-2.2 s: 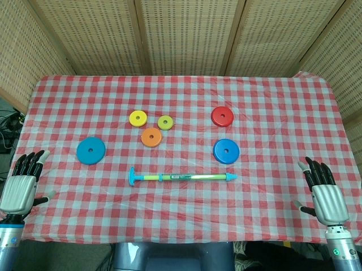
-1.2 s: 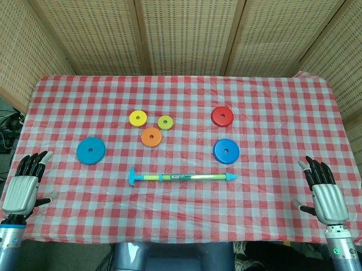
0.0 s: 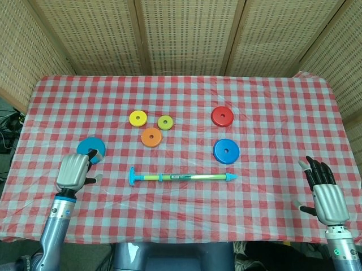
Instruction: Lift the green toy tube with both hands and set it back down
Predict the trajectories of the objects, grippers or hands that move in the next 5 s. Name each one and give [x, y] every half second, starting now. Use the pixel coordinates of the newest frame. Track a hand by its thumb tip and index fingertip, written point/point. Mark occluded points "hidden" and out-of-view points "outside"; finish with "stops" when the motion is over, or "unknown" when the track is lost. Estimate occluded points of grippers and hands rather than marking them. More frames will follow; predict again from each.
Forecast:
green toy tube with blue ends: [183, 177] [183, 177] [183, 177] [183, 177] [183, 177] [183, 178] [183, 174] [176, 163] [162, 154] [157, 145] [153, 141]
left robot hand: [101, 176]/[102, 159] [123, 180]/[125, 162] [133, 183]/[135, 167] [139, 184]/[141, 169] [142, 185]/[144, 171] [143, 184]/[145, 171] [141, 179]/[143, 167] [132, 168]/[134, 156] [118, 159]/[119, 146] [112, 151]/[114, 139] [107, 149]/[109, 136]
right robot hand: [295, 202]/[299, 161] [297, 199]/[305, 160] [300, 198]/[309, 158] [300, 197]/[311, 157] [301, 197]/[311, 157] [301, 196]/[313, 156] [301, 197]/[313, 156] [298, 196]/[308, 156] [287, 190]/[295, 151] [262, 174]/[264, 141] [242, 167]/[241, 138]

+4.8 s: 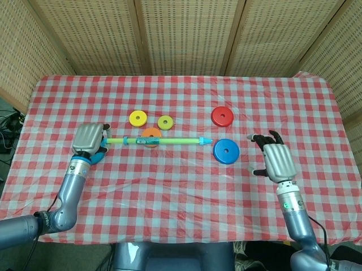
green toy tube with blue ends: [153, 141] [152, 142] [153, 144] [155, 146] [157, 148] [160, 148] [166, 149] [170, 151] stops
left robot hand: [107, 148]/[110, 136] [106, 149]/[108, 137] [107, 150]/[109, 138] [109, 151]/[111, 139] [110, 151]/[113, 139] [114, 151]/[116, 139] [121, 152]/[123, 140] [125, 153]/[128, 142] [124, 154]/[127, 142] [122, 154]/[125, 142] [117, 154]/[120, 142]
right robot hand: [249, 168]/[248, 138] [234, 165]/[234, 137] [227, 168]/[225, 142] [224, 170]/[220, 144] [218, 169]/[215, 146] [215, 167]/[212, 147] [214, 165]/[212, 147] [214, 165]/[213, 149] [215, 164]/[215, 152] [220, 164]/[220, 152] [227, 162]/[228, 150]

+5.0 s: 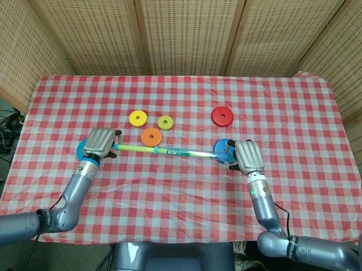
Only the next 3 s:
green toy tube with blue ends: [173, 151] [174, 149] [177, 147] [180, 147] [183, 151] [186, 164] [186, 164]
left robot hand: [118, 154]/[120, 142] [109, 153]/[111, 141] [104, 152]/[106, 140] [103, 151]/[105, 140] [105, 154]/[109, 137] [104, 164]/[113, 125] [97, 168]/[105, 124]
right robot hand: [226, 163]/[227, 151] [239, 160]/[240, 147] [251, 157]/[252, 145] [257, 157]/[258, 144] [261, 159]/[262, 141] [264, 170]/[267, 130] [267, 181]/[274, 138]

